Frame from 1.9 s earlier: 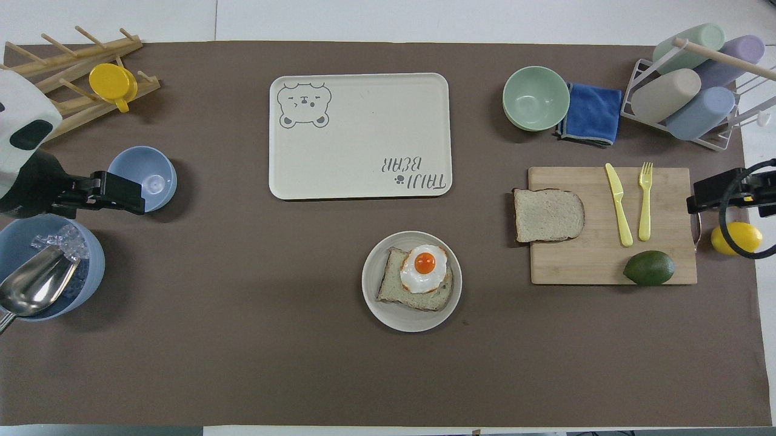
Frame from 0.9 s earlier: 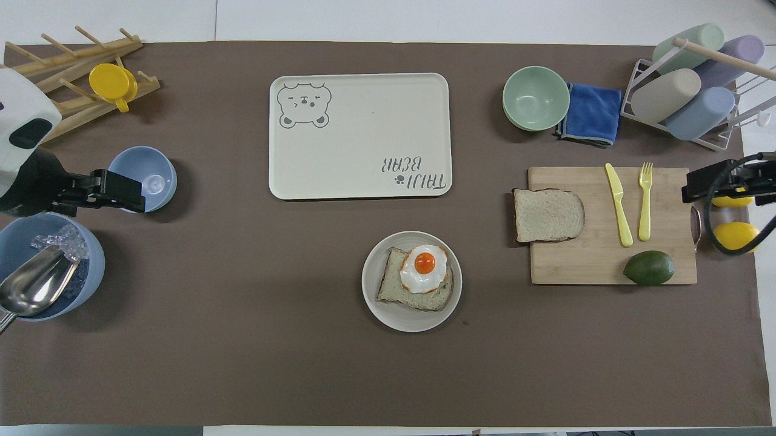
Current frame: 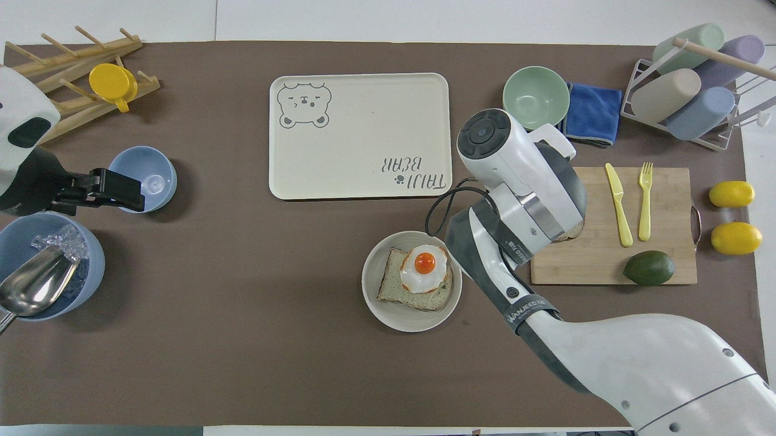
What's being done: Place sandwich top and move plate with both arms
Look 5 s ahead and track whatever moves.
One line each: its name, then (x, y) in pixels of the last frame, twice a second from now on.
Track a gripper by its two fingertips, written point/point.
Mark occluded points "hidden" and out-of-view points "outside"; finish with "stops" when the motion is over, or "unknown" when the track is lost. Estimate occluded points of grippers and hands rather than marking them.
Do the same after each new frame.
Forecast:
plain bread slice: (548, 216) (548, 216) (548, 216) (537, 216) (448, 239) (427, 259) (420, 259) (415, 260) stops
robot's left gripper: (137, 202)/(72, 207) (137, 202)/(72, 207) (136, 201)/(71, 206) (133, 193)/(68, 198) (133, 192)/(68, 198) (133, 192)/(67, 198) (135, 193)/(70, 198) (140, 194)/(76, 200) (197, 207)/(139, 213) (292, 239)/(243, 242) (348, 253)/(303, 256)
robot's right gripper: (558, 206)/(513, 202) (548, 218)/(504, 214) (548, 228)/(509, 225) (522, 231)/(515, 231) (446, 262)/(441, 263) (407, 279)/(402, 279) (396, 277)/(383, 277) (425, 255)/(376, 248) (531, 213)/(474, 208) (635, 200)/(576, 192) (680, 217)/(618, 205)

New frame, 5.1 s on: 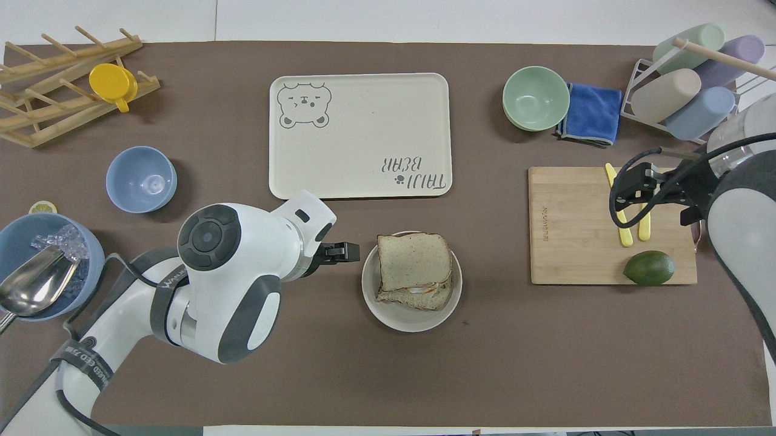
plain bread slice: (413, 260) (413, 260) (413, 260) (413, 260) (413, 260) (415, 261) (420, 263) (415, 248) (401, 209) (379, 159) (361, 121)
round white plate: (412, 281) (412, 281) (412, 281) (412, 281) (412, 281) (413, 282) (414, 286) (407, 272) (395, 237) (376, 186) (360, 145)
bread slice with egg topping: (415, 280) (415, 280) (415, 280) (415, 280) (415, 280) (415, 281) (418, 285) (410, 271) (398, 234) (378, 183) (363, 143)
fried egg: (423, 269) (423, 269) (423, 269) (423, 269) (423, 269) (424, 270) (426, 274) (420, 260) (406, 222) (386, 172) (369, 132)
robot's left gripper: (353, 257)/(309, 261) (364, 278)/(327, 283) (376, 291)/(345, 294) (378, 293)/(355, 296) (376, 292)/(357, 294) (370, 293)/(363, 293) (368, 291)/(366, 291) (361, 278)/(359, 278) (348, 247)/(346, 248) (324, 196)/(322, 196) (315, 158)/(313, 159)
robot's right gripper: (685, 220)/(622, 208) (698, 213)/(633, 206) (725, 207)/(658, 203) (729, 202)/(663, 202) (730, 202)/(664, 202) (740, 203)/(674, 201) stops

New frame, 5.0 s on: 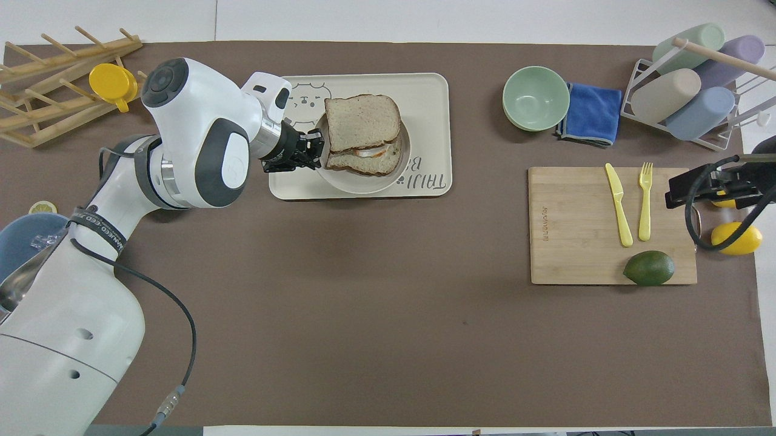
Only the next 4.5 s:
plain bread slice: (363, 122) (350, 109) stops
round white plate: (361, 147) (349, 133) stops
bread slice with egg topping: (364, 144) (352, 129) stops
fried egg: (370, 133) (358, 120) stops
robot's left gripper: (316, 160)/(314, 161) (306, 146)/(304, 147) (311, 143)/(295, 149) (272, 117)/(231, 131) (199, 133)/(146, 142) (168, 184)/(107, 192) (158, 204)/(95, 210) (150, 203)/(85, 209) stops

